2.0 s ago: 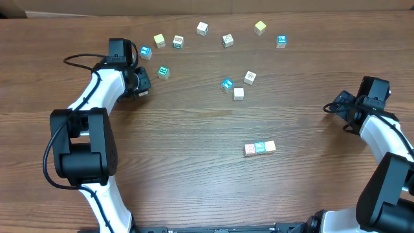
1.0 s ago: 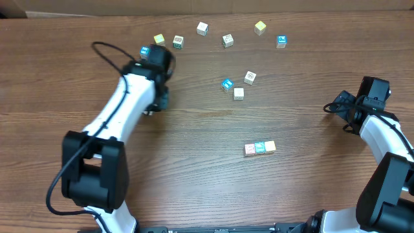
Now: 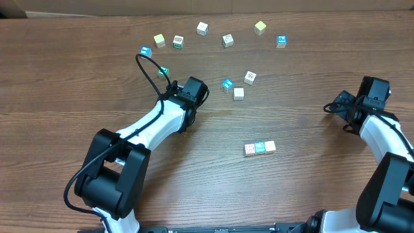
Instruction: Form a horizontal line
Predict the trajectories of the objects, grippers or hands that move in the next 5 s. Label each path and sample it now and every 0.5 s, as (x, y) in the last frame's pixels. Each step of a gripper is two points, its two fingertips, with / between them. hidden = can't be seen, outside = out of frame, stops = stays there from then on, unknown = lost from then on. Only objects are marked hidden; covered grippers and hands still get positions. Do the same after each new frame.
robot's left gripper: (159, 117)/(164, 118) (161, 117)/(168, 119) (163, 117)/(170, 119) (162, 117)/(174, 120) (163, 117)/(173, 119) (162, 117)/(174, 120) (160, 120)/(171, 122) (158, 122)/(168, 122) (169, 122)/(177, 122) (188, 123)/(194, 123) (169, 131)/(175, 131)

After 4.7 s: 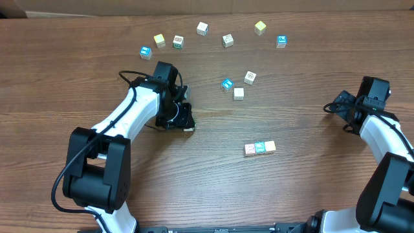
wooden letter block with green face: (189, 126) hidden hidden hidden hidden hidden (179, 133) (185, 135) (195, 139) (205, 142) (203, 141)
robot's left gripper: (185, 126)/(191, 126) (165, 129)/(170, 130) (175, 121)/(180, 123) (176, 130)/(182, 134) (175, 130)/(185, 135) (176, 125)/(188, 130) (167, 126)/(185, 131) (171, 129)/(184, 133) (177, 133)/(185, 136) (203, 135)/(212, 138) (199, 136)/(213, 144)

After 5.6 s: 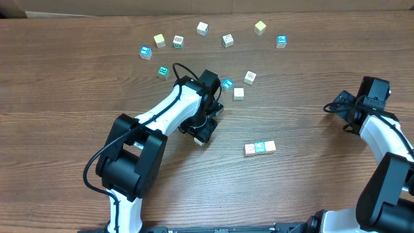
wooden letter block with green face: (200, 139) (201, 140) (199, 140) (201, 138) (210, 134) stops
robot's left gripper: (196, 134)/(205, 140) (198, 135)/(206, 139) (194, 138)/(201, 142) (199, 141)/(204, 144) (198, 128)/(204, 130) (199, 133)/(201, 133) (210, 129)/(210, 129) (210, 126)/(210, 126) (209, 130)/(209, 130) (206, 128)/(206, 128) (191, 126)/(191, 126)

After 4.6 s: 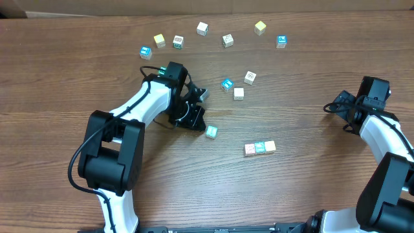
wooden letter block with green face: (212, 132) (213, 135) (213, 135) (217, 143) (221, 147) (224, 151) (226, 153) (227, 153) (227, 153) (228, 153) (234, 154)
robot's left gripper: (202, 128)/(202, 128) (191, 127)/(191, 127) (205, 122)/(205, 122) (213, 135)/(214, 135) (215, 140)/(216, 140) (221, 143)/(222, 144) (224, 145)/(225, 145) (212, 148)/(213, 148) (217, 154)/(218, 154) (218, 154)/(218, 155) (225, 151)/(226, 152)

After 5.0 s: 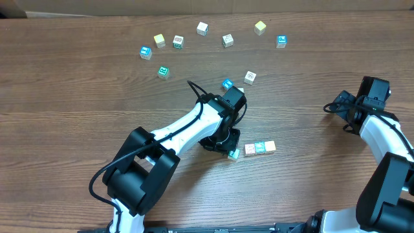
robot's left gripper: (225, 151)/(226, 152) (229, 157)/(229, 157) (228, 162)/(230, 162) (236, 174)/(236, 174) (237, 170)/(237, 170) (239, 166)/(239, 166) (240, 164)/(240, 164) (241, 163)/(241, 163) (242, 161)/(242, 161) (238, 160)/(238, 160) (227, 150)/(227, 150)

